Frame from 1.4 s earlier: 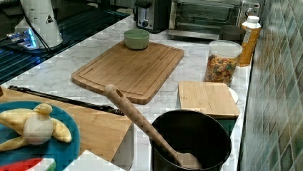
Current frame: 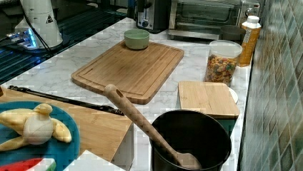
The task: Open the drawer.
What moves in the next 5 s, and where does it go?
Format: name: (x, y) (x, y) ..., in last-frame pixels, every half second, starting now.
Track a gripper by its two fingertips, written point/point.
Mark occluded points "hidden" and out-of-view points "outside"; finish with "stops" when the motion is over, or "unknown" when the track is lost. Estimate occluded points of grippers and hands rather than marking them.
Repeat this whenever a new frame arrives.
wooden drawer with black handle: (34, 131) (34, 131) (34, 131) (34, 131) (34, 131) (34, 131) (34, 131) (34, 131) (35, 131) (38, 127) (53, 113)
black robot gripper: (131, 19)/(141, 12) (101, 36)/(117, 27) (83, 53)/(102, 43) (83, 70)/(100, 59) (82, 87)/(98, 75) (68, 96)/(89, 86) (59, 103)/(83, 96) (58, 109)/(84, 102) (56, 107)/(81, 98) (63, 101)/(86, 90) (78, 88)/(100, 79)

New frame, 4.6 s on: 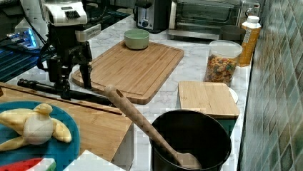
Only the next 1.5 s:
wooden drawer with black handle: (39, 126) (56, 110) (73, 94) (81, 87)
black robot gripper: (66, 99)/(88, 88) (81, 85)/(102, 76) (97, 72)/(117, 65) (103, 65)/(125, 60)

